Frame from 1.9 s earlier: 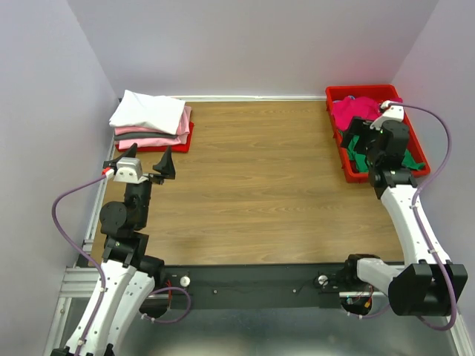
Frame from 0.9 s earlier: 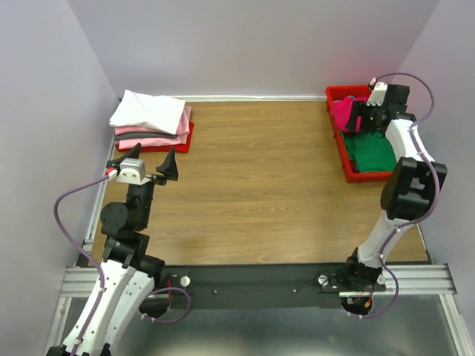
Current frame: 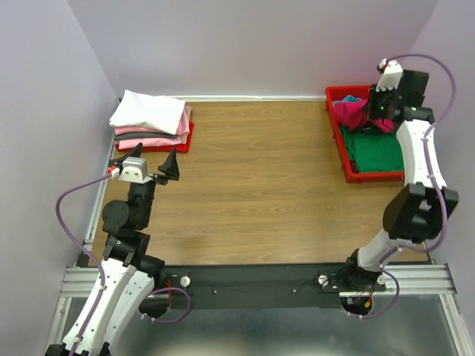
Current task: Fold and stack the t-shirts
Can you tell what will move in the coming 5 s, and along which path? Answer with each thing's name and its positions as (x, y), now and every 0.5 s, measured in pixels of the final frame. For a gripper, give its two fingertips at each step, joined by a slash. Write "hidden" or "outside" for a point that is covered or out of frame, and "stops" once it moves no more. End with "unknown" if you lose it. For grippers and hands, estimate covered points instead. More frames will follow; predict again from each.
magenta t-shirt: (364, 115) (295, 131) (275, 174) (263, 197) (263, 197) (263, 197) (263, 197) (266, 192) (265, 135) (271, 154) (276, 198)
robot's left gripper: (144, 142)/(174, 146) (144, 142)/(174, 146) (149, 142)/(178, 148) (198, 162)/(216, 168) (215, 198)/(232, 198) (220, 201)/(234, 201) (229, 200)/(230, 200) (228, 188)/(228, 188) (199, 108)/(199, 108) (194, 132)/(194, 132) (205, 198)/(220, 200)
robot's right gripper: (362, 109)/(362, 109) (328, 81)/(328, 81) (286, 162)/(295, 148) (295, 200)/(303, 184) (299, 197)/(308, 181) (299, 197)/(308, 181) (298, 198)/(307, 183) (297, 186)/(297, 186) (315, 107)/(315, 107) (324, 148)/(324, 148) (314, 197)/(325, 177)

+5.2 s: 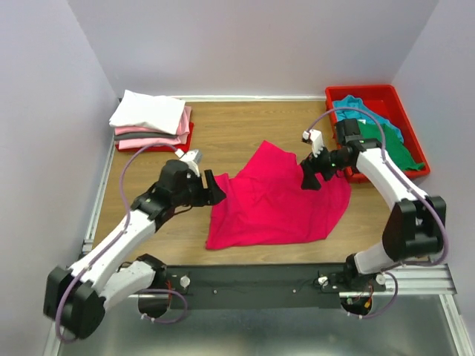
magenta t-shirt: (276, 202) (276, 202) (276, 202) (278, 190) (290, 131) (292, 148) (289, 163) (289, 165) (291, 166) (291, 168) (280, 185)
robot's left gripper: (210, 195)/(225, 195) (206, 185)/(222, 184) (213, 182)/(223, 182) (218, 166)/(218, 166) (196, 94)/(200, 94) (218, 146)/(227, 147) (266, 166)/(276, 170) (294, 162)/(307, 164) (291, 180)/(297, 182) (282, 172)/(282, 172) (225, 173)/(225, 173)
robot's right gripper: (302, 186)/(313, 173) (290, 161)/(302, 154) (288, 162)/(296, 159) (289, 147)/(289, 147) (302, 71)/(302, 71) (299, 123)/(299, 123) (303, 157)/(303, 157) (304, 171)/(304, 171) (311, 176)/(311, 176) (324, 183)/(324, 183) (340, 182)/(340, 182)

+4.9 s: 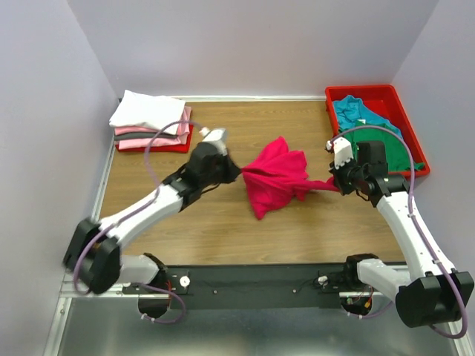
magenta t-shirt: (278, 177) (285, 203) (290, 209) (296, 206) (291, 208) (291, 208) (291, 208) (290, 206) (286, 197) (229, 99) (268, 160)
robot's left gripper: (241, 169)/(241, 169) (206, 196)/(206, 196) (183, 190)/(183, 190) (198, 166)/(198, 166) (223, 204)/(231, 205) (235, 225)/(244, 227) (235, 225)/(244, 227) (240, 223)/(243, 224) (230, 178)/(230, 178) (172, 41)/(172, 41) (216, 184)/(216, 184)
robot's right gripper: (336, 182)/(336, 182) (361, 189)/(361, 189) (373, 188)/(373, 188) (355, 151)/(355, 151) (332, 174)/(348, 157) (270, 226)/(270, 210) (258, 227)/(260, 215) (259, 223)/(259, 223) (265, 180)/(265, 180) (301, 41)/(301, 41) (321, 170)/(321, 170)

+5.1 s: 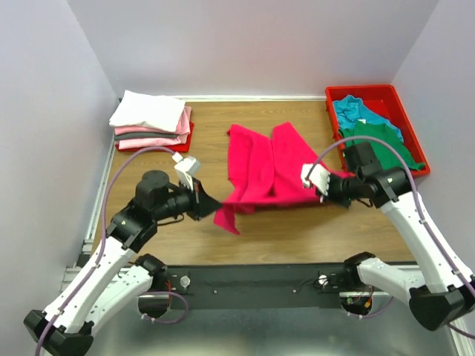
magenta t-shirt: (276, 172) (278, 188) (280, 204) (281, 217) (279, 217) (268, 217) (255, 214) (256, 215) (261, 215) stops
robot's left gripper: (222, 203)/(222, 203) (243, 262)/(249, 266) (231, 188)/(245, 191) (232, 172)/(242, 174) (236, 179)/(236, 179) (195, 179)/(195, 179) (185, 177)/(185, 177) (181, 181)/(181, 181) (181, 183)/(181, 183) (173, 176)/(180, 174) (178, 163)/(186, 161)
robot's right gripper: (325, 198)/(325, 198) (331, 224)/(334, 202) (311, 203)/(321, 183) (306, 194)/(318, 183) (305, 194)/(316, 182) (307, 191)/(320, 179) (305, 176)/(317, 168) (298, 168)/(299, 167) (326, 176)/(326, 176) (329, 185)/(336, 181) (310, 175)/(320, 169)

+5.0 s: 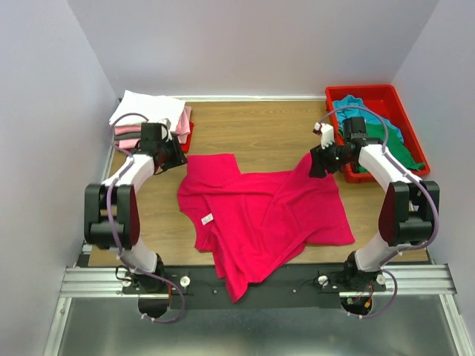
magenta t-shirt: (261, 216) (261, 216) (261, 216) (261, 216) (254, 213) (249, 212) (249, 209) (248, 205) (243, 180) (239, 172) (243, 156)
robot's left gripper: (178, 162)/(186, 160) (182, 160)/(190, 159) (188, 156)/(192, 155) (186, 156)/(186, 156) (160, 162)/(160, 162) (158, 162)/(158, 162) (160, 160)/(160, 160) (163, 142)/(163, 142) (165, 85)/(165, 85) (176, 89)/(176, 89) (157, 80)/(157, 80)
robot's right gripper: (309, 175)/(319, 169) (307, 181)/(316, 175) (307, 181)/(316, 175) (307, 181)/(316, 175) (307, 161)/(317, 156) (300, 146)/(309, 144) (297, 144)/(299, 144) (304, 135)/(304, 135) (313, 109)/(313, 109) (312, 113)/(312, 113) (332, 87)/(332, 87)

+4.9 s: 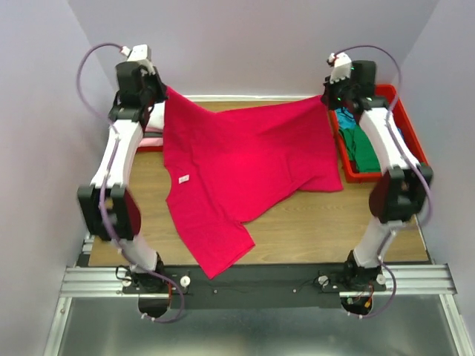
magenta t-shirt: (241, 167) (249, 111) (255, 179) (251, 221) (243, 205) (241, 199) (241, 200) (241, 202) (242, 204) (243, 207) (243, 208)
robot's left gripper: (164, 86)/(164, 86) (85, 79)/(85, 79) outside (157, 120)/(157, 120) (167, 109)/(167, 109) (165, 105)/(165, 105) (162, 119)/(162, 119) (162, 129)/(162, 129) (160, 136)/(160, 136) (160, 143)/(160, 143) (163, 150)/(163, 150)
robot's right gripper: (321, 100)/(321, 100) (422, 39)/(422, 39) (466, 33)/(466, 33) (328, 120)/(328, 120) (307, 133)/(307, 133) (311, 120)/(311, 120) (317, 126)/(317, 126) (321, 130)/(321, 130) (326, 130)/(326, 130) (325, 133)/(325, 133) (327, 135)/(327, 135)

